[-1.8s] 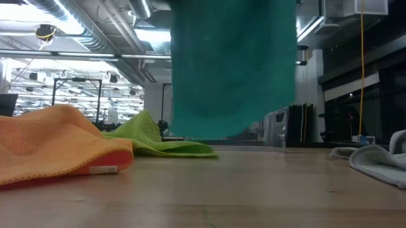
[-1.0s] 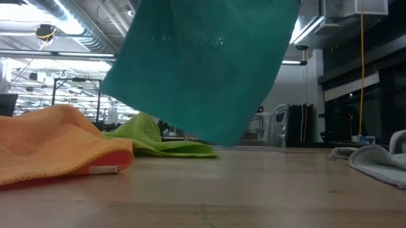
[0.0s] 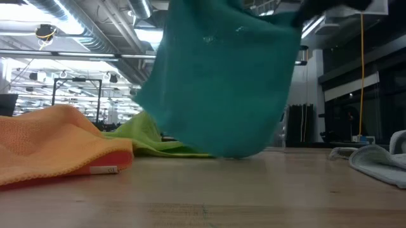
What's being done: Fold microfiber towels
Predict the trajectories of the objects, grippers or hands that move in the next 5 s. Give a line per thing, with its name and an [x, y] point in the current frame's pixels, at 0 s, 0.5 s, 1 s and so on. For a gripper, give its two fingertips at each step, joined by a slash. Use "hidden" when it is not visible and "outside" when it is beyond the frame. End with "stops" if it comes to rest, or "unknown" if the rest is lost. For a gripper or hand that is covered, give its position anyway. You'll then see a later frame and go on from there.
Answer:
teal towel: [225, 80] [232, 78] [237, 93] [242, 117] [228, 130] [218, 136] [217, 139] [218, 144] [219, 147] stops
robot's left gripper: outside [172, 5]/[172, 5] [153, 18]/[153, 18] [116, 69]/[116, 69] [142, 83]/[142, 83] [136, 108]/[136, 108] [142, 108]/[143, 114] [145, 109]/[148, 115] [142, 108]/[145, 116] [147, 94]/[148, 103] [148, 82]/[147, 91]
robot's right gripper: [294, 21]/[294, 21] [299, 22]/[299, 22] [358, 57]/[358, 57] outside [319, 106]/[319, 106] [302, 119]/[302, 117] [303, 121]/[301, 116] [303, 121]/[301, 117] [288, 116]/[288, 113] [277, 112]/[278, 110] [264, 104]/[269, 105]

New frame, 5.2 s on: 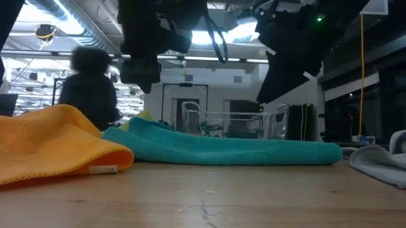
robot's right gripper: [259, 100]/[265, 100] [251, 100]/[256, 102] [251, 132]/[254, 131] [240, 153]/[246, 150] [241, 153]/[248, 152] [221, 131]/[229, 132] [265, 146]/[268, 144] [281, 147]/[281, 144] [285, 147]/[283, 143] [305, 132]/[304, 125] [302, 157]/[295, 157]

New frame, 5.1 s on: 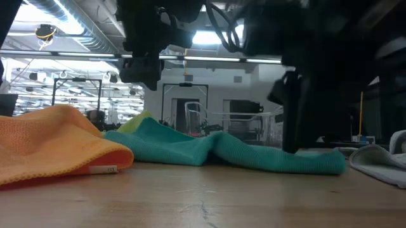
teal towel: [221, 150] [221, 150] [221, 150] [221, 150] [221, 150] [221, 150] [221, 150] [221, 150] [221, 150] [215, 153] [213, 154]
orange towel: [56, 146] [56, 146] [56, 146] [56, 146] [56, 146] [56, 146] [56, 146] [55, 147] [54, 148] [53, 138] [58, 136]
light grey towel: [383, 161] [383, 161] [383, 162] [382, 156] [380, 153] [377, 151] stops
lime green towel: [152, 139] [152, 139] [152, 139] [152, 139] [152, 139] [152, 139] [152, 139] [152, 139] [152, 139] [158, 138] [161, 138]
robot's left gripper: [155, 78]/[154, 88] [154, 79]/[153, 89] [142, 77]/[139, 87] [139, 75]/[135, 85] [138, 77]/[138, 87] [133, 84]/[134, 94] [125, 88]/[126, 97] [69, 104]/[78, 109] [32, 133]/[37, 144] [96, 104]/[97, 115] [106, 88]/[116, 93]
robot's right gripper: [307, 147]/[294, 152] [375, 149]/[340, 155] outside outside [404, 153]/[401, 142] [358, 104]/[350, 96] [352, 76]/[351, 70] [360, 73]/[359, 69] [358, 73]/[356, 68] stops

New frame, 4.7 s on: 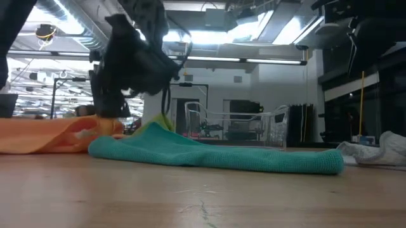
teal towel: [213, 154] [213, 154] [213, 154] [213, 154] [213, 154] [213, 154] [212, 152] [218, 142] [213, 142] stops
robot's left gripper: [97, 102]/[99, 111] [148, 78]/[159, 75] [273, 84]/[288, 74] [328, 124]/[347, 129] [312, 135]/[327, 143] [306, 169]/[320, 181] [307, 173]/[308, 173] [287, 105]/[287, 105] [271, 114]/[271, 114] stops
robot's right gripper: [355, 73]/[354, 69] [359, 72]/[357, 68] [362, 66]/[360, 63] [360, 65]/[358, 62] [360, 65]/[358, 62] [359, 65]/[357, 62] [355, 65]/[353, 62] [340, 60]/[331, 60] [361, 98]/[335, 96] [340, 163]/[312, 153] [324, 188]/[299, 174]

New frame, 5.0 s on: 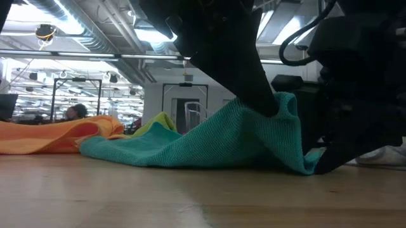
teal towel: [214, 141] [227, 128] [242, 116] [244, 115] [215, 124] [183, 135] [157, 145] [134, 154] [116, 154] [113, 154] [112, 154]
robot's left gripper: [272, 113]/[272, 113] [272, 114]/[272, 114] [338, 12]/[338, 12] outside [230, 31]/[230, 31] [166, 73]/[166, 73] [129, 89]/[129, 89] [99, 123]/[99, 123] [84, 118]/[84, 118] [94, 116]/[94, 116] [105, 120]/[105, 120]
robot's right gripper: [324, 188]/[300, 175] [315, 177]/[314, 177] [354, 104]/[354, 104] [346, 64]/[346, 64] [283, 59]/[283, 59] [218, 91]/[218, 91] [190, 79]/[190, 79] [178, 107]/[174, 101] [190, 86]/[177, 78] [194, 82]/[178, 79] [158, 77]/[151, 79]

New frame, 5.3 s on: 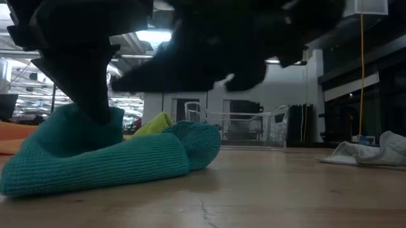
teal towel: [111, 156] [105, 156] [84, 149] [74, 153] [76, 161] [115, 158] stops
robot's left gripper: [105, 121]/[105, 121] [95, 119]/[95, 119] [97, 84]/[97, 84] [76, 8]/[76, 8] outside outside outside [111, 12]/[111, 12] [118, 22]/[119, 20] [108, 20]/[108, 18] outside
robot's right gripper: [110, 95]/[111, 95] [92, 138]/[96, 130] [104, 202]/[107, 190] [101, 205]/[105, 193] [101, 194]/[104, 183] [162, 111]/[162, 108] [277, 119]/[270, 115] [302, 113]/[295, 109] [289, 104]/[273, 98] outside/[218, 33] [243, 9]/[184, 41]

